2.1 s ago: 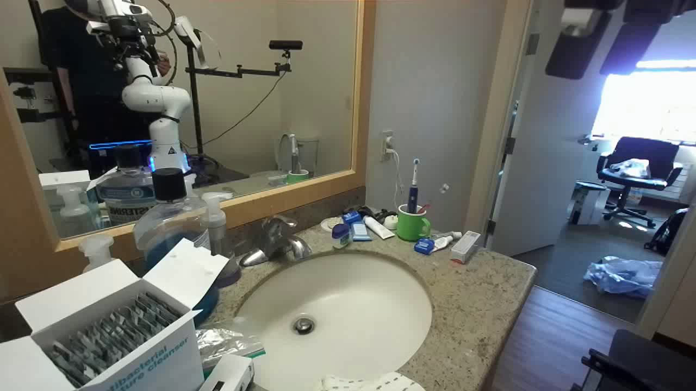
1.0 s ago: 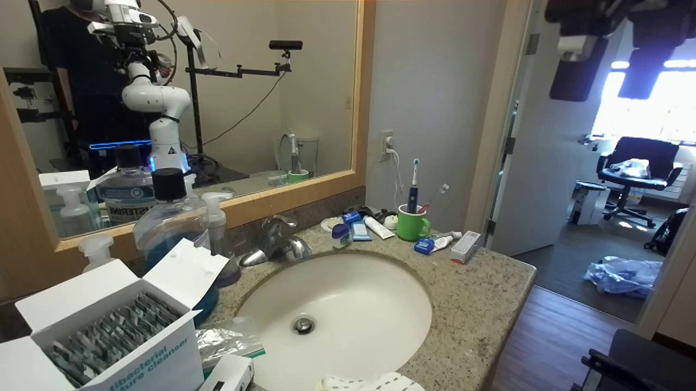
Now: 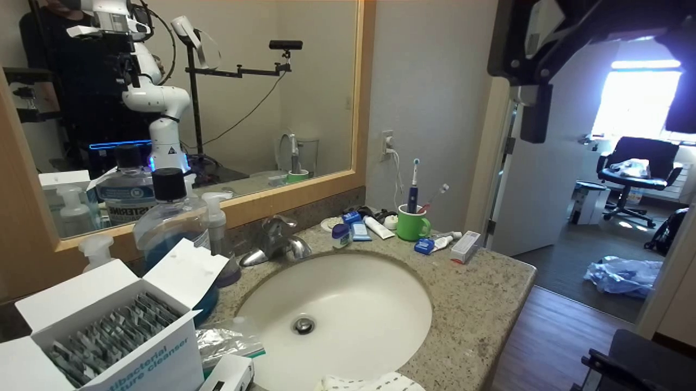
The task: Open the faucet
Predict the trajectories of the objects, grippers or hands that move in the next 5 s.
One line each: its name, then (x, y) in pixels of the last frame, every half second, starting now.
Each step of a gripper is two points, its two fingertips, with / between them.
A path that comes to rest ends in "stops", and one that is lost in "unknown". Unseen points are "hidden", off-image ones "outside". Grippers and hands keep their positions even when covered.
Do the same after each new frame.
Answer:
gripper: (667, 132)/(532, 139) (661, 147)/(522, 153) (564, 209)/(442, 197) (509, 241)/(412, 234) (497, 252)/(403, 246) (485, 248)/(395, 241) (452, 239)/(378, 234) (430, 225)/(368, 225) (413, 219)/(358, 219) (413, 220)/(358, 221) (402, 210)/(350, 214)

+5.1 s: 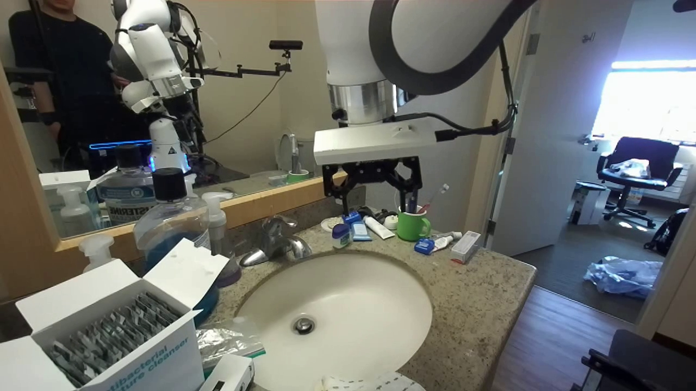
gripper: (400, 210)/(349, 214) (380, 213)/(345, 217) (354, 228)/(347, 230) (347, 233)/(347, 233) (325, 248)/(325, 248) (309, 241)/(309, 241) (315, 232)/(314, 232) (313, 231)/(312, 231) (306, 232)/(305, 232) stops

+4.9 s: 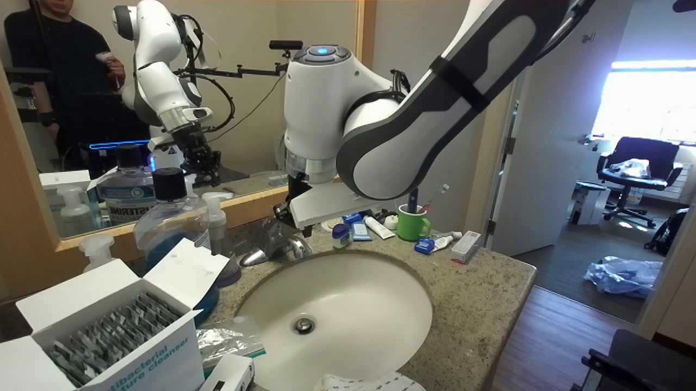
gripper: (306, 233)/(306, 234) (305, 233)/(304, 233) (301, 228)/(301, 229) (303, 229)/(302, 229) (298, 230)/(297, 230) (297, 229)/(296, 229) (297, 228)/(296, 229) (296, 228)/(296, 228) (295, 226)/(295, 227) (289, 212)/(289, 213) (281, 196)/(281, 196)

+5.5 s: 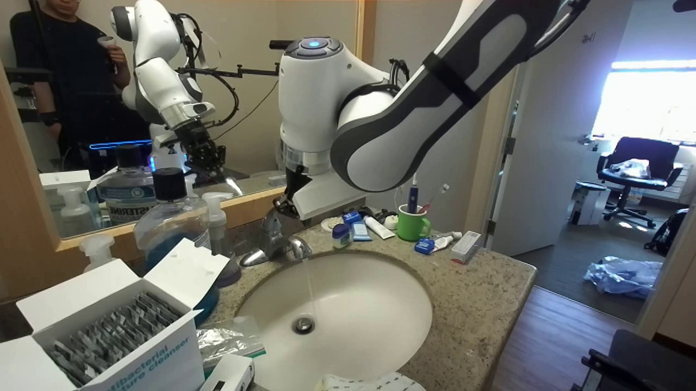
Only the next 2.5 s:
gripper: (305, 222)/(305, 222) (323, 233)/(323, 234) (340, 227)/(328, 232) (340, 227)/(328, 232) (340, 227)/(328, 232) (345, 225)/(323, 234)

